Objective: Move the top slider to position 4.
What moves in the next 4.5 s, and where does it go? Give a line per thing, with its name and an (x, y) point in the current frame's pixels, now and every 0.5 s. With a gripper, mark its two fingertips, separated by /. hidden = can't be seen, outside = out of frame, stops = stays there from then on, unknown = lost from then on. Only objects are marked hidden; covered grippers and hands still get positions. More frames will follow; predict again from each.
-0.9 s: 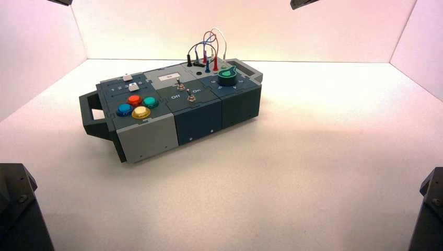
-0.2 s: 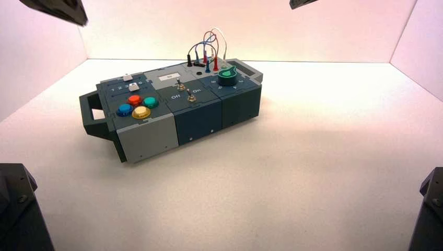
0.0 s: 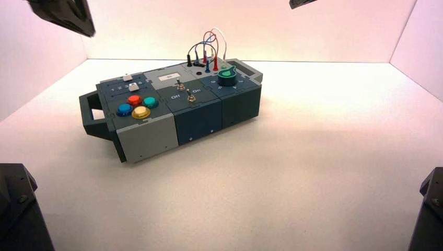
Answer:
robot's left gripper: (81, 32)/(81, 32) (109, 46)/(109, 46) (109, 57)/(109, 57) (109, 60)/(109, 60) (112, 69)/(112, 69) (113, 72)/(113, 72) (118, 73)/(118, 73) (121, 73)/(121, 73) (121, 74)/(121, 74) (102, 50)/(102, 50)

